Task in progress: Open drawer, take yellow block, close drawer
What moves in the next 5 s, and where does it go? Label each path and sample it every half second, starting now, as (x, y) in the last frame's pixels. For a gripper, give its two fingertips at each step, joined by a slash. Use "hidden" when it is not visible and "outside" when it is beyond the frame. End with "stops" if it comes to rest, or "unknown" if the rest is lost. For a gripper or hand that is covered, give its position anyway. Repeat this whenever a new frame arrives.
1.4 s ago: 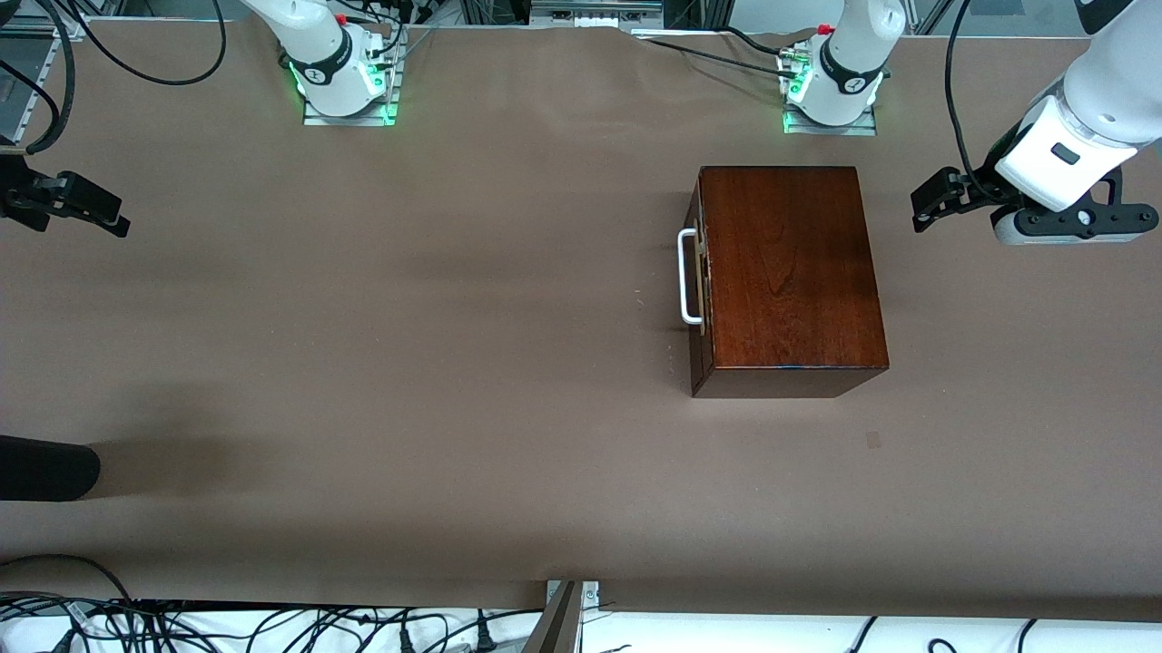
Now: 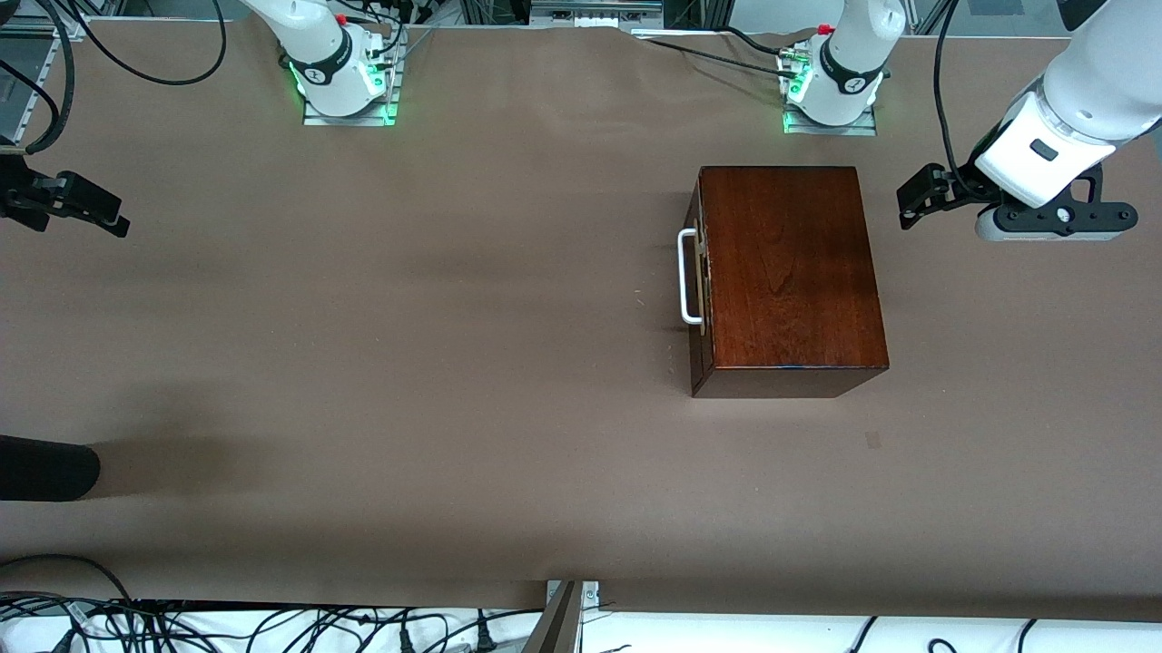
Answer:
robot's left gripper: (905, 221)/(977, 221) (905, 221)/(978, 221) (858, 221)/(929, 217) (748, 244)/(814, 236) (645, 240)/(703, 233) (622, 267)/(673, 264) (634, 283)/(684, 280) (640, 288)/(690, 285) (639, 291)/(688, 288) (634, 291)/(683, 285) (618, 288)/(667, 280)

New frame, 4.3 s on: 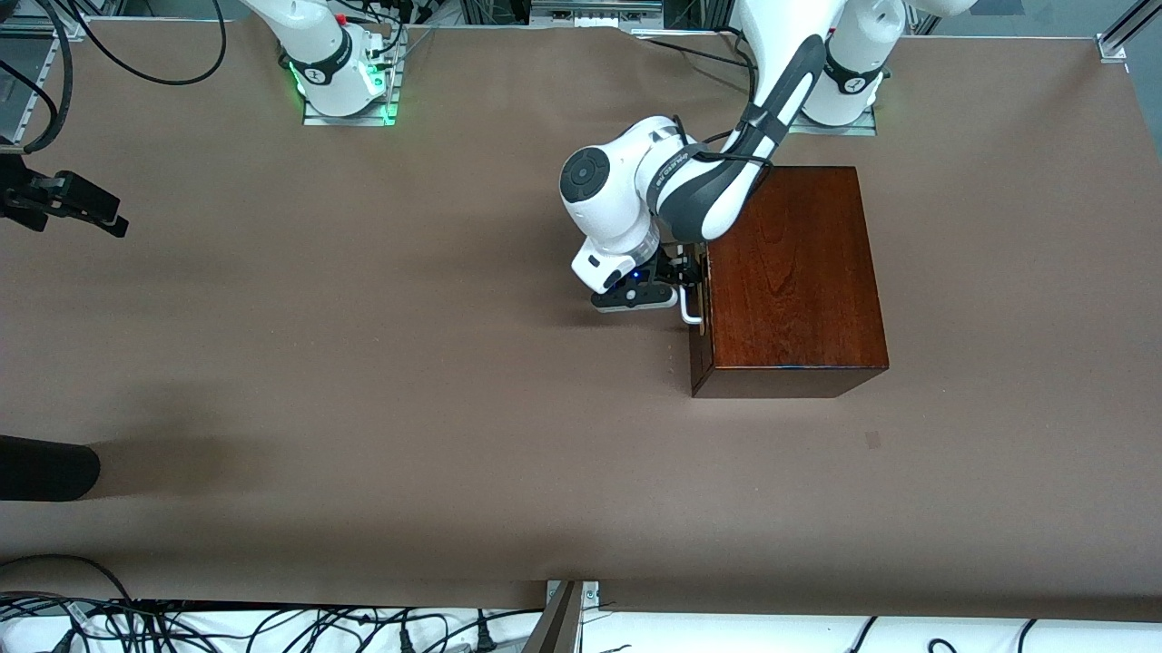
wooden drawer with white handle: (779, 279) (770, 279) (749, 279) (741, 279) (727, 279) (707, 279) (692, 279) stops
yellow block: hidden hidden (703, 281) (700, 281) (685, 281) (665, 281) (649, 281) stops
robot's left gripper: (638, 292)/(686, 288) (625, 289)/(674, 282) (600, 283)/(649, 276) (593, 285)/(642, 277) (578, 283)/(628, 276) (559, 280)/(609, 273) (542, 277)/(592, 270) (537, 273)/(588, 266) (551, 258)/(605, 247) (631, 246)/(695, 231) (804, 212)/(876, 204)
robot's right gripper: (47, 224)/(121, 230) (33, 223)/(109, 229) (31, 222)/(107, 229) (36, 224)/(111, 230) (43, 225)/(118, 231) (47, 226)/(121, 231) (48, 226)/(122, 231) (48, 226)/(122, 231) (57, 227)/(130, 230) (122, 231)/(194, 226) (254, 239)/(319, 220)

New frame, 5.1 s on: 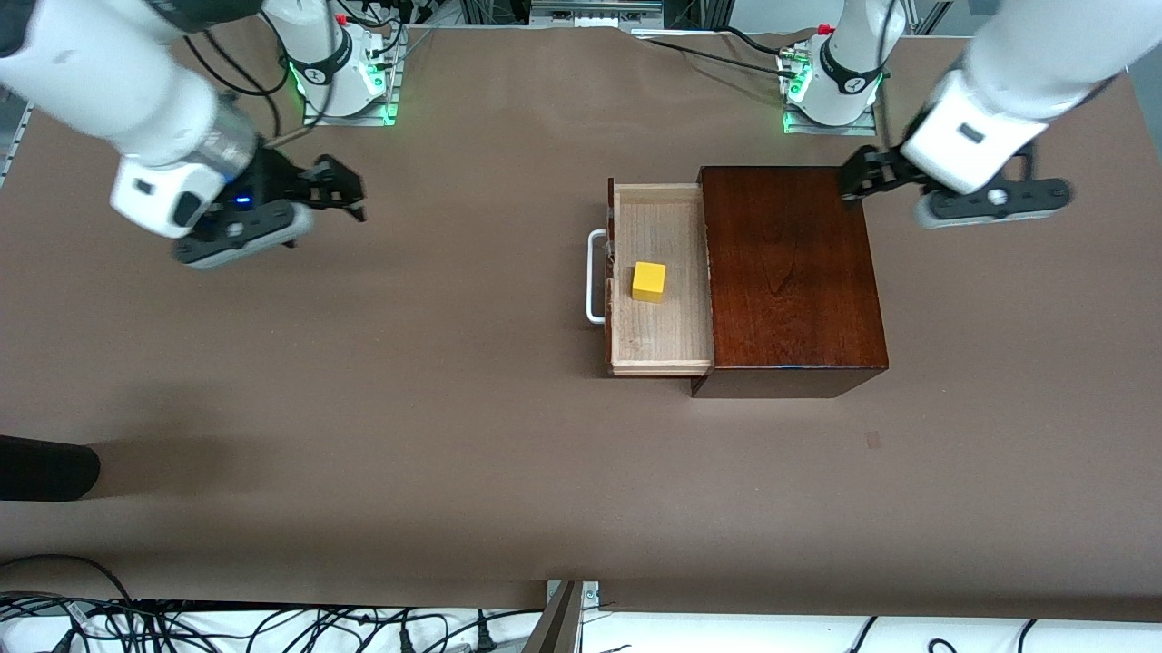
robot's left gripper: (847, 202)/(921, 195) (941, 187)/(1017, 184) (964, 191)/(1039, 187) (983, 194)/(1058, 188) (1010, 208)/(1084, 201) (1010, 219)/(1083, 212) (1009, 223)/(1082, 216) (1009, 230)/(1081, 223) stops
robot's right gripper: (294, 241)/(359, 217) (413, 237)/(472, 202) (528, 234)/(579, 194) (593, 246)/(636, 204) (619, 265)/(656, 223) (619, 278)/(651, 236) (635, 284)/(663, 244) (634, 286)/(661, 246) stops

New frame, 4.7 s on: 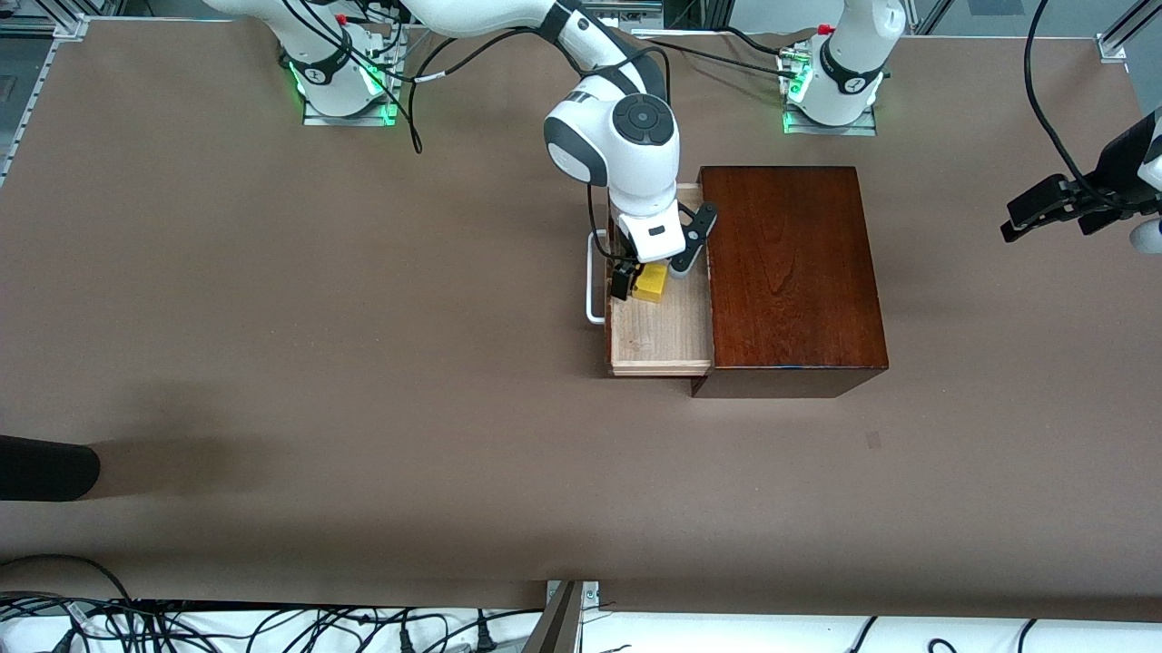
yellow block: (648, 281) (649, 281) (650, 281) (650, 281) (650, 281) (644, 283) (619, 290) (594, 297) (579, 301) hidden (305, 350)
robot's left gripper: (1007, 233)/(1079, 226) (1007, 233)/(1079, 226) (1007, 233)/(1079, 226) (1007, 234)/(1079, 226) (1007, 234)/(1079, 226) (1007, 234)/(1079, 226) (1007, 234)/(1079, 226) (1007, 234)/(1079, 226) (983, 242)/(1053, 238) (953, 265)/(1021, 263) (899, 258)/(968, 254)
robot's right gripper: (630, 293)/(653, 253) (632, 283)/(656, 242) (635, 287)/(659, 246) (637, 299)/(660, 258) (636, 304)/(657, 265) (640, 298)/(653, 274) (641, 286)/(655, 262) (618, 283)/(636, 258) (515, 321)/(544, 297) (398, 349)/(434, 332) (302, 354)/(339, 345)

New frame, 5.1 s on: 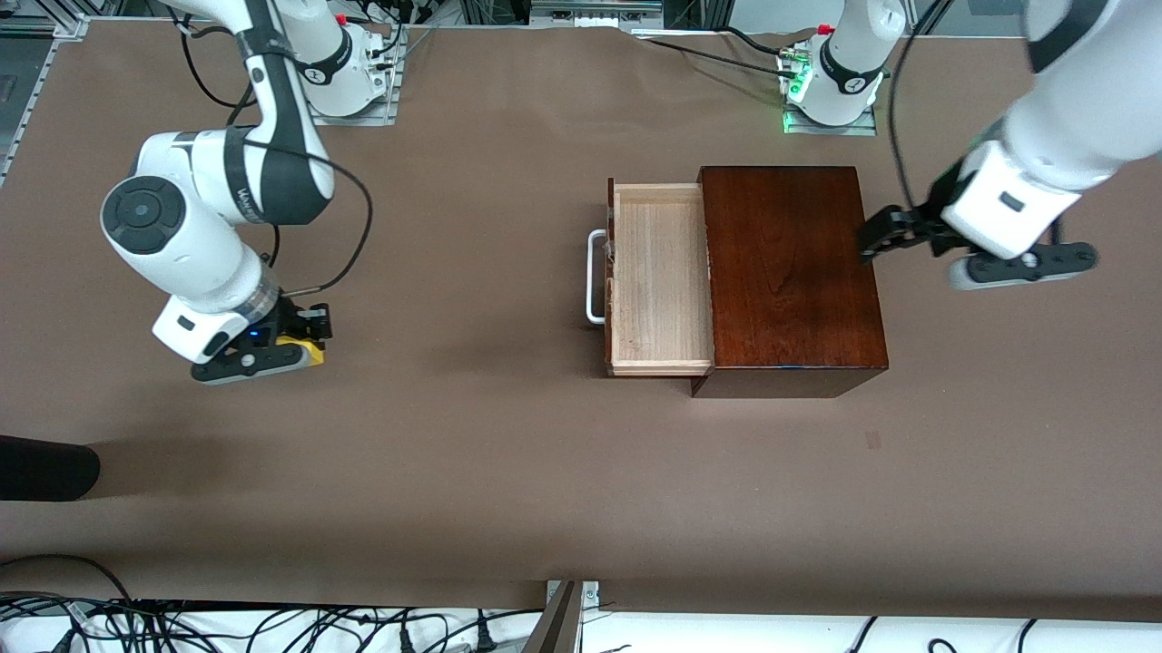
wooden drawer with white handle: (692, 279) (692, 279) (692, 279) (692, 279) (692, 279) (692, 279) (692, 279) (694, 280) (700, 281) (714, 281) (761, 280)
yellow block: (305, 350) (288, 341) (278, 338) (282, 342) (293, 346) (303, 348) (308, 347) stops
robot's left gripper: (865, 256)/(934, 249) (733, 246)/(796, 226) (616, 242)/(670, 212) (550, 253)/(593, 216) (526, 262)/(547, 241) (546, 269)/(546, 269) (569, 283)/(569, 283) (579, 287)/(579, 287) (584, 293)/(584, 293) (595, 293)/(596, 292) (630, 292)/(631, 292)
robot's right gripper: (284, 352)/(319, 345) (269, 341)/(301, 339) (262, 335)/(292, 334) (272, 340)/(300, 340) (280, 345)/(307, 346) (291, 348)/(317, 348) (284, 350)/(324, 350) (292, 361)/(337, 359) (290, 361)/(338, 361) (264, 362)/(318, 363) (183, 323)/(243, 324)

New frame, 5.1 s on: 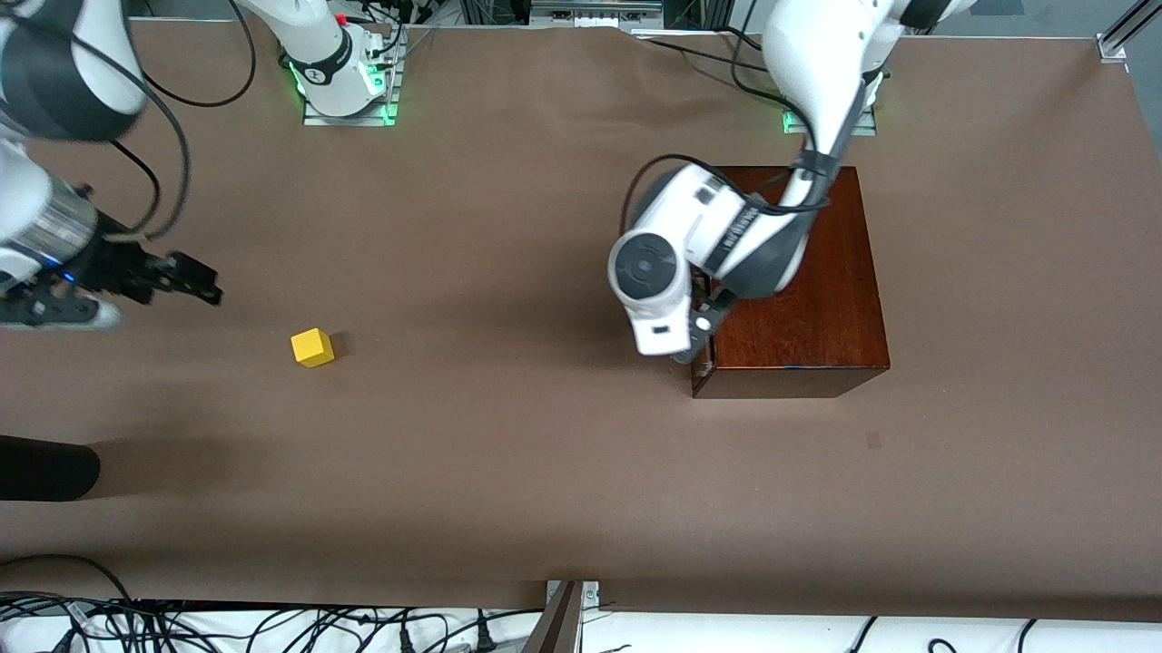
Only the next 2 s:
robot's left gripper: (660, 303)/(661, 302) (673, 307)/(674, 307) (650, 280)/(652, 279) (700, 299)/(724, 287) (776, 293)/(840, 280)
robot's right gripper: (152, 299)/(216, 300) (93, 237)/(162, 240) (93, 226)/(162, 233) stops

